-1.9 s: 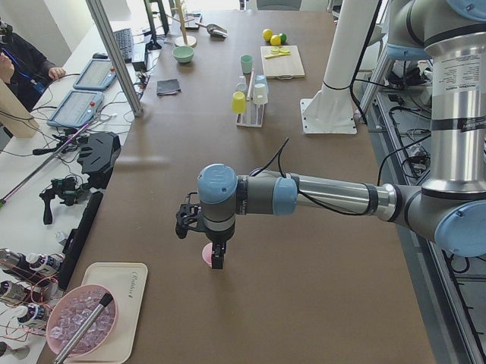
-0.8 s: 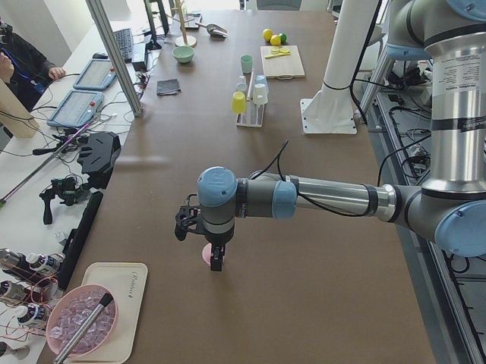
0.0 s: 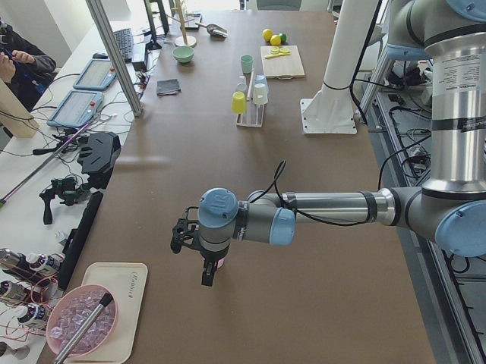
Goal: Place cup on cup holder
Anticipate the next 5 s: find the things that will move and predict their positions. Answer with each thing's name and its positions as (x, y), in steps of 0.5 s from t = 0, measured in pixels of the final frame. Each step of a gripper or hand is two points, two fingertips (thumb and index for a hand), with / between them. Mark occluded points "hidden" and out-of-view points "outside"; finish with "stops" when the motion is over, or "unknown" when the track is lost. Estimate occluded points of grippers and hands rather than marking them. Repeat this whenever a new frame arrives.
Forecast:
hand on the right: (15, 55)/(12, 58) (11, 53)/(8, 55) (7, 51)/(3, 53) (5, 52)/(1, 54) (4, 56)/(1, 59) (3, 59)/(0, 62) (3, 60)/(0, 64) (16, 64)/(16, 67) (36, 70)/(39, 72) (56, 75)/(63, 76) (58, 76)/(65, 77)
robot's left gripper: (208, 281)/(215, 253) (202, 277)/(212, 252) (190, 258)/(205, 238) (178, 242)/(198, 230) (168, 225)/(194, 223) (176, 215)/(201, 219) (199, 219)/(223, 222) (209, 229)/(232, 232) (206, 235)/(229, 239) (205, 242)/(228, 246) (204, 248)/(227, 253)
robot's right gripper: (245, 10)/(249, 5) (245, 10)/(249, 5) (244, 11)/(248, 5) (241, 11)/(244, 5) (236, 18)/(238, 11) (232, 26)/(233, 18) (235, 33)/(234, 24) (244, 40)/(240, 31) (248, 48)/(243, 39) (238, 58)/(231, 49) (235, 63)/(227, 55)

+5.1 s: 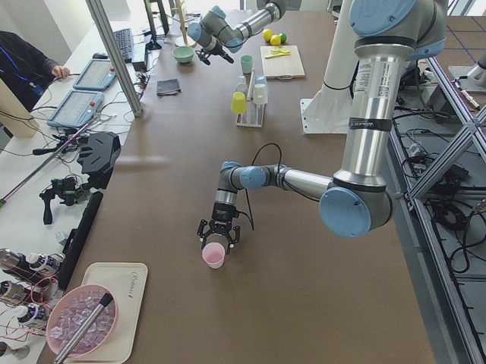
pink cup: (213, 255) (213, 256) (213, 257) (214, 259) (214, 261) (215, 264) (214, 266) (213, 267) (207, 261) (197, 245) (190, 221)
robot's left gripper: (204, 249)/(227, 254) (203, 256)/(226, 261) (203, 259)/(225, 265) (203, 264)/(226, 270) (204, 266)/(227, 272) (204, 267)/(227, 273) (204, 269)/(227, 275) (206, 271)/(224, 276) (199, 268)/(217, 273) (186, 246)/(204, 251) (179, 218)/(196, 225)
robot's right gripper: (234, 64)/(226, 56) (234, 65)/(226, 58) (239, 66)/(230, 59) (242, 68)/(233, 61) (244, 69)/(235, 63) (247, 71)/(238, 65) (249, 70)/(239, 65) (252, 72)/(243, 67) (254, 68)/(245, 63) (256, 66)/(246, 62) (256, 64)/(248, 60)

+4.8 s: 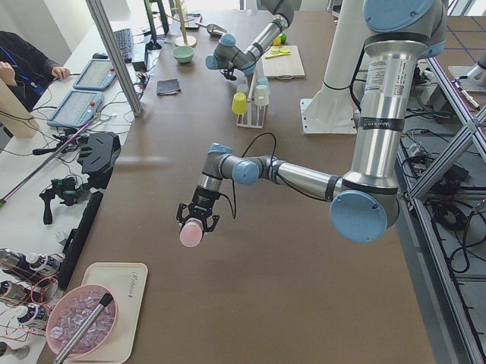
pink cup: (191, 233) (187, 200) (186, 183) (186, 170) (187, 158) (188, 146) (189, 140) hidden hidden hidden hidden
green cup: (248, 67) (249, 61) (248, 51) (242, 47) (233, 48) (223, 49) (218, 52) (218, 56) (220, 60) (230, 64) (234, 67)
hand on the left: (10, 67)/(5, 63) (8, 65)/(2, 62) (4, 68)/(1, 64) outside outside outside outside outside (7, 53)/(2, 51) stops
hand on the right: (58, 77)/(64, 77) (58, 77)/(64, 77) (58, 77)/(64, 77) (50, 73)/(55, 74) (36, 66)/(38, 68) (22, 58)/(21, 62) (13, 54)/(10, 57) (7, 52)/(4, 55) (4, 51)/(0, 54) stops
robot's left gripper: (180, 229)/(198, 235) (176, 198)/(193, 207) (174, 177)/(191, 187) (177, 164)/(193, 172) (174, 158)/(189, 166) (177, 146)/(192, 152) (184, 124)/(199, 127) (220, 89)/(235, 90) (253, 70)/(268, 71) (253, 74)/(268, 75) (251, 73)/(264, 76)
robot's right gripper: (256, 65)/(247, 61) (256, 61)/(248, 58) (255, 51)/(247, 47) (250, 44)/(242, 41) (237, 54)/(229, 50) (230, 59)/(222, 56) (223, 58)/(214, 56) (217, 61)/(209, 59) (226, 67)/(216, 66) (236, 71)/(225, 70) (242, 76)/(231, 75)

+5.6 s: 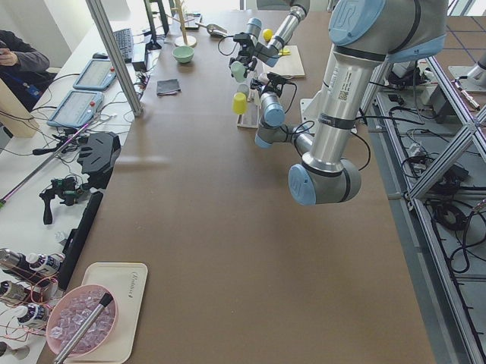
green cup: (238, 71) (240, 74) (241, 77) (242, 79) stops
hand on the right: (5, 49)/(1, 52) (5, 49)/(1, 52) (5, 49)/(1, 52) (5, 48)/(1, 51) (5, 47)/(1, 50) (6, 45)/(2, 48) (7, 42)/(2, 46) stops
robot's left gripper: (257, 79)/(270, 84) (260, 83)/(272, 88) (261, 86)/(273, 91) (261, 87)/(273, 92) (260, 89)/(272, 94) (257, 90)/(269, 94) (256, 91)/(268, 95) (256, 92)/(268, 96) (255, 91)/(270, 96) (255, 90)/(271, 95) (255, 84)/(272, 88)
robot's right gripper: (244, 79)/(232, 78) (245, 79)/(234, 78) (246, 79)/(235, 78) (249, 77)/(234, 76) (247, 74)/(232, 73) (242, 61)/(228, 61) (238, 46)/(226, 47) (232, 32)/(225, 32) (227, 28)/(224, 26) (225, 25)/(226, 21) (230, 16)/(233, 11)

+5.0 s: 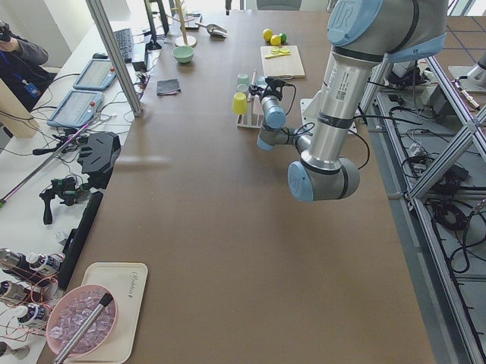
hand on the left: (7, 43)/(2, 42) (8, 47)/(2, 44) (8, 50)/(3, 47) (9, 54)/(3, 50) stops
hand on the right: (7, 39)/(2, 42) (9, 45)/(5, 48) (12, 51)/(8, 55) (14, 57)/(11, 61) (15, 57)/(12, 61) (16, 56)/(12, 61) (16, 56)/(13, 61) outside outside outside outside
robot's left gripper: (255, 84)/(272, 88) (243, 85)/(260, 87) (225, 95)/(243, 94) (215, 118)/(231, 115) (211, 146)/(227, 142) (216, 170)/(228, 159) (219, 193)/(226, 177) (208, 217)/(217, 199) (197, 273)/(207, 248) (209, 270)/(211, 241) (215, 266)/(216, 238)
robot's right gripper: (230, 17)/(232, 12) (235, 9)/(239, 3) (239, 3)/outside (240, 0)/outside (241, 1)/outside stops

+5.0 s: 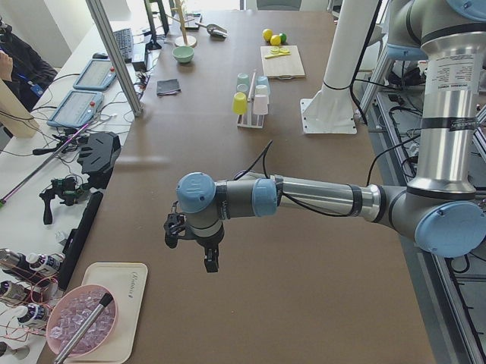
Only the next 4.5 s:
robot's left gripper: (215, 266)/(216, 237) (212, 271)/(217, 243) (215, 272)/(222, 245) stops

